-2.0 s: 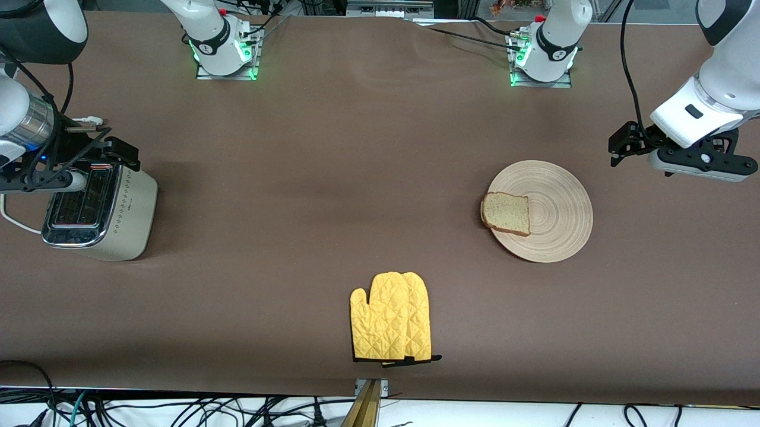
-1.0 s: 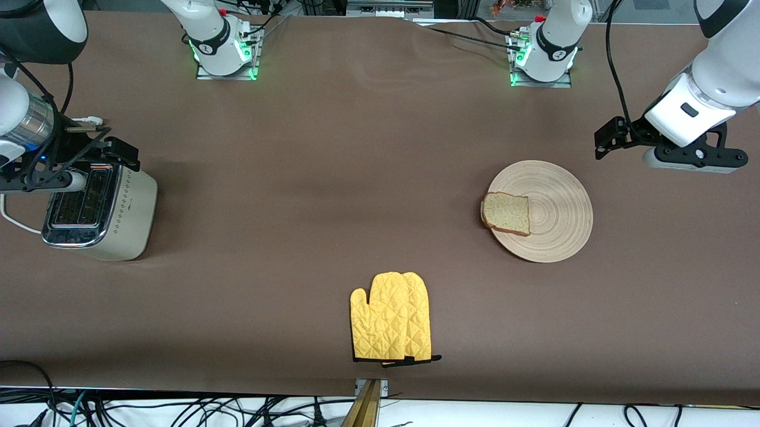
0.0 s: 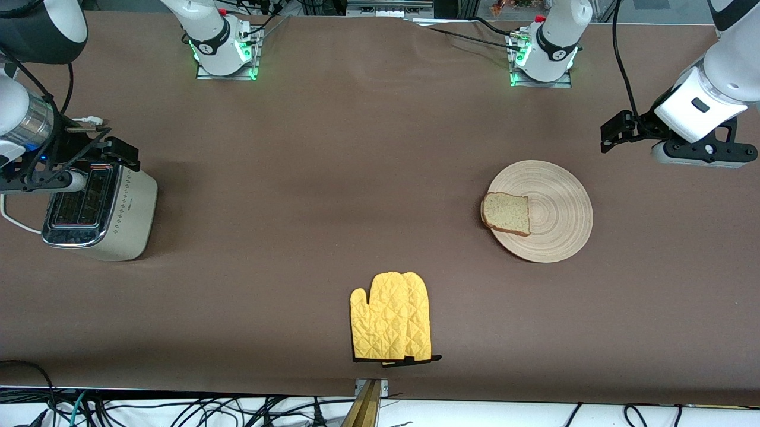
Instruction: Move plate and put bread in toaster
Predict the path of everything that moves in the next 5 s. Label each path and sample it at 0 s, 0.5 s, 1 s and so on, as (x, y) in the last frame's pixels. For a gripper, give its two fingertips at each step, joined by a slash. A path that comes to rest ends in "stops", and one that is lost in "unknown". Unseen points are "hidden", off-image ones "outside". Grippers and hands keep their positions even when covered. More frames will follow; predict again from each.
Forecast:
round wooden plate: (540, 211) (540, 211) (540, 211) (540, 211) (540, 211) (540, 211) (513, 211) (485, 211) (445, 206) (405, 201) (376, 197)
slice of bread: (506, 213) (506, 213) (506, 213) (506, 213) (506, 213) (506, 213) (478, 212) (449, 210) (411, 204) (373, 199) (346, 195)
robot's left gripper: (604, 148)/(651, 151) (607, 151)/(653, 154) (649, 173)/(679, 180) (613, 203)/(628, 213) (584, 213)/(592, 222) (576, 214)/(579, 217) (575, 214)/(576, 216) (525, 219)/(526, 220) (430, 204)/(431, 205) (414, 203)/(415, 204) (423, 203)/(432, 210)

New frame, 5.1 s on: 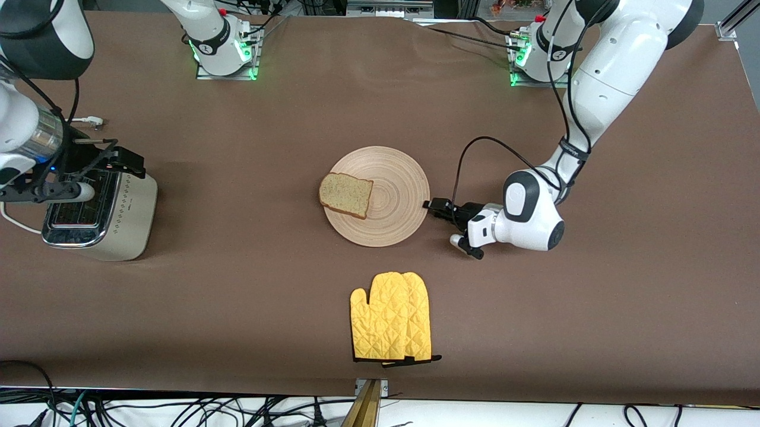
slice of bread: (346, 195) (346, 195) (346, 195) (346, 195) (346, 195) (346, 195) (346, 195) (347, 196) (346, 197) (341, 197) (274, 186)
robot's left gripper: (428, 204)/(439, 213) (500, 215)/(523, 240) (570, 200)/(600, 230) (611, 161)/(658, 181) (599, 142)/(647, 151) stops
robot's right gripper: (101, 177)/(144, 175) (138, 184)/(177, 180) (212, 195)/(242, 189) (266, 202)/(292, 199) (301, 191)/(324, 192) (313, 190)/(333, 191) (321, 189)/(335, 190) (324, 190)/(332, 191) (325, 191)/(330, 191) (325, 193)/(327, 193) (294, 193)/(296, 193)

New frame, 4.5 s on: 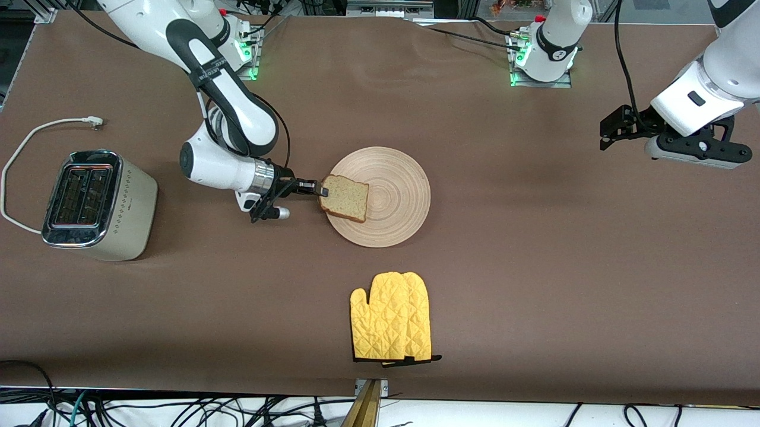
slice of bread: (344, 198) (277, 186) (210, 175) (130, 157) (56, 144) (36, 157) (41, 170) (42, 174) (40, 176) (41, 180) (43, 185)
robot's right gripper: (325, 192)/(327, 192) (298, 194)/(300, 193) (207, 177)/(209, 176) (107, 152)/(110, 152) (35, 138)/(38, 138) (14, 150)/(18, 151) (22, 167)/(26, 167) (20, 173)/(23, 173) (20, 175)/(23, 176) (20, 178)/(23, 178) (29, 181)/(32, 181)

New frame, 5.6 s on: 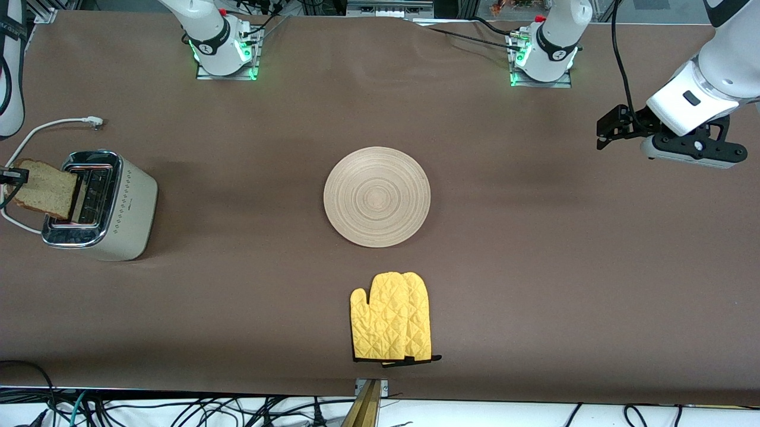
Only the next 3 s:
slice of bread: (46, 190) (59, 195) (70, 199) (73, 199) hidden hidden hidden
robot's right gripper: (22, 182)/(25, 182) (46, 195)/(49, 195) (55, 200)/(67, 201) (32, 202)/(73, 205) (75, 213)/(117, 208) (110, 214)/(153, 203) (97, 200)/(141, 199)

